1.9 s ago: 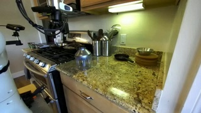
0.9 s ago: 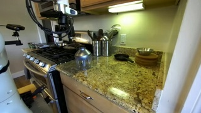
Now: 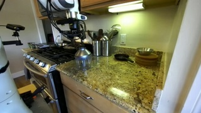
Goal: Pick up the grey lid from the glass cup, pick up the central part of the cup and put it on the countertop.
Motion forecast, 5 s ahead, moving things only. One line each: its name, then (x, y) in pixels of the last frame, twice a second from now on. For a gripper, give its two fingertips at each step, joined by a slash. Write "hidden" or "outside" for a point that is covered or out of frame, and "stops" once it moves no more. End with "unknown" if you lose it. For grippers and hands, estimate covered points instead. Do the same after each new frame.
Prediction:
grey dome lid: (83, 53) (83, 53) (84, 53) (83, 50) (82, 46) (81, 42) (75, 42) (74, 47) (76, 51) (78, 55) (80, 58)
gripper: (83, 45)/(74, 45) (86, 47)/(77, 47) (87, 49)/(80, 49) (87, 49)/(81, 49) (87, 45)/(82, 45) (84, 37)/(79, 37) (78, 37)/(72, 37) (76, 43)/(70, 43) (77, 47)/(71, 48) (80, 52)/(74, 51) (83, 54)/(77, 54)

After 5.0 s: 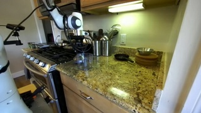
gripper: (83, 54)/(77, 54) (84, 54)/(77, 54) (83, 47)/(74, 47) (85, 42)/(76, 42) (88, 46)/(82, 46) (87, 51)/(80, 50) (85, 55)/(80, 53) (85, 56)/(81, 55) (87, 58)/(82, 57) (86, 59)/(84, 59) (85, 59)/(84, 59)

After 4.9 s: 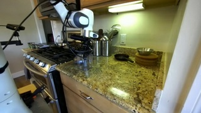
blue-grey plastic spindle: (85, 63) (85, 62) (82, 54) (77, 46) (70, 45) (68, 50) (69, 57) (70, 61) stops
gripper: (85, 59)/(84, 59) (85, 58)/(84, 58) (82, 51)/(81, 51) (78, 42)/(77, 42) (70, 41)/(69, 41) (68, 47)/(67, 47) (69, 54)/(68, 53) (70, 58)/(69, 58) (71, 58)/(68, 58) (72, 52)/(65, 50) (71, 44)/(63, 42)

